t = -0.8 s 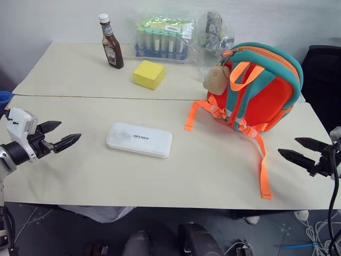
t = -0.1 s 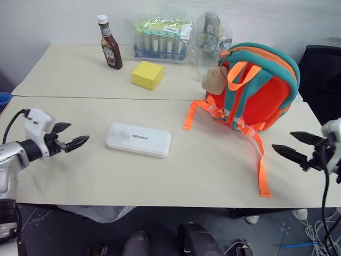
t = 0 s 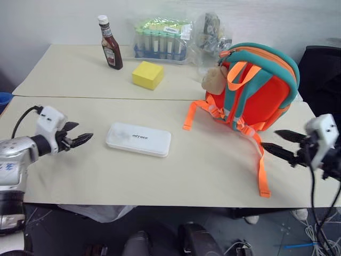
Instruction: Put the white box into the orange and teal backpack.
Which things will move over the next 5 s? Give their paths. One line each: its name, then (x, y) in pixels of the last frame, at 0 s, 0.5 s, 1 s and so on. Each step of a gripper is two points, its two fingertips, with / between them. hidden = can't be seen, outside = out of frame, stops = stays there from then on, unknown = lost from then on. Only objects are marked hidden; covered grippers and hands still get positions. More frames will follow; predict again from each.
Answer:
white plastic box: (139, 140) (151, 139) (164, 139) (167, 139) (170, 138) (172, 133) (166, 113) (153, 99) (135, 83) (137, 64) (161, 71)
orange and teal backpack: (254, 87) (254, 87) (254, 87) (254, 87) (254, 87) (254, 87) (254, 87) (254, 85) (252, 82) (245, 97) (240, 114)
beige plush zipper charm: (215, 79) (215, 79) (215, 79) (215, 79) (215, 79) (215, 79) (215, 79) (215, 77) (212, 73) (205, 97) (202, 125)
left gripper: (93, 134)/(79, 124) (112, 134)/(104, 128) (132, 135)/(129, 132) (136, 136)/(133, 136) (155, 136)/(151, 139) (165, 134)/(161, 139) (157, 120)/(153, 124) (146, 110)/(142, 113) (132, 97)/(128, 101) (132, 84)/(128, 89) (149, 94)/(144, 94)
right gripper: (260, 143)/(274, 131) (237, 142)/(245, 134) (214, 140)/(216, 138) (204, 141)/(206, 139) (202, 141)/(204, 139) (202, 142)/(204, 140) (226, 130)/(236, 126) (225, 104)/(239, 101) (214, 90)/(230, 87) (224, 112)/(237, 98) (237, 135)/(248, 111)

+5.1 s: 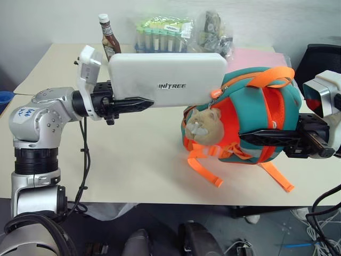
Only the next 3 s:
white plastic box: (168, 80) (177, 97) hidden hidden hidden hidden hidden
beige plush zipper charm: (204, 126) (203, 127) (201, 125) (192, 109) (186, 104) (177, 117) (168, 130)
left gripper: (154, 102)/(149, 99) (167, 114)/(166, 103) (190, 122)/(192, 109) (185, 118)/(184, 97) (184, 108)/(179, 83) (175, 121)/(172, 104) (166, 133)/(166, 125)
right gripper: (239, 136)/(249, 112) (232, 136)/(244, 112) (222, 133)/(237, 110) (219, 132)/(234, 111) (220, 135)/(235, 114) (220, 139)/(234, 118) (220, 143)/(234, 123)

